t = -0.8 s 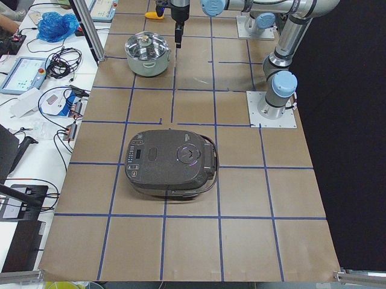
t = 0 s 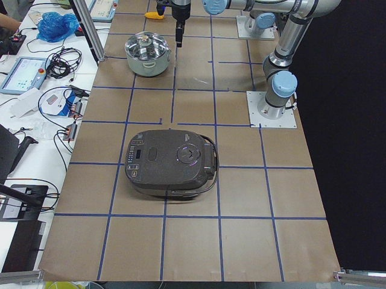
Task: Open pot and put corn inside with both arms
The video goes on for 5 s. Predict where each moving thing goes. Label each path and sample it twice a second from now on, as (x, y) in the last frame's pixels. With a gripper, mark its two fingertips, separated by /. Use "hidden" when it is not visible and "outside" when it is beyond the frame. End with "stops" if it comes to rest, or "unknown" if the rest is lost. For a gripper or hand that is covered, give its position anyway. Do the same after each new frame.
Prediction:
glass pot lid: (146, 45) (146, 45) (146, 45) (146, 45) (146, 45) (146, 45) (148, 46) (147, 50) (143, 55) (143, 72) (144, 89)
right gripper: (179, 47)/(179, 41) (171, 42)/(171, 36) (162, 42)/(162, 36) (152, 43)/(152, 37) (142, 44)/(143, 38) (141, 44)/(142, 39) (145, 44)/(145, 40) (144, 47)/(144, 42) (140, 51)/(138, 47) (140, 68)/(139, 64) (141, 86)/(139, 82)

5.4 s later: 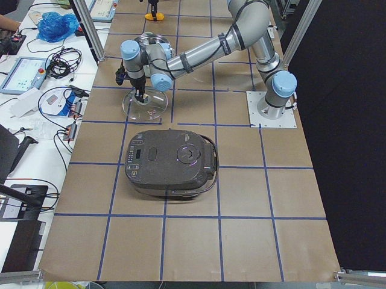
yellow corn cob: (154, 16) (149, 18) (144, 19) hidden (149, 55) stops
left gripper: (155, 20)/(155, 15) (150, 22)/(150, 17) (145, 24)/(146, 20) (144, 44)/(145, 39) (150, 57)/(150, 53) (153, 44)/(153, 39) (156, 28)/(156, 23) outside outside outside outside
right gripper: (142, 102)/(139, 98) (143, 103)/(141, 99) (144, 104)/(142, 100) (145, 98)/(142, 93) (162, 69)/(161, 62) (169, 56)/(169, 50) (175, 49)/(175, 43) (176, 50)/(176, 44) (178, 51)/(178, 45) stops

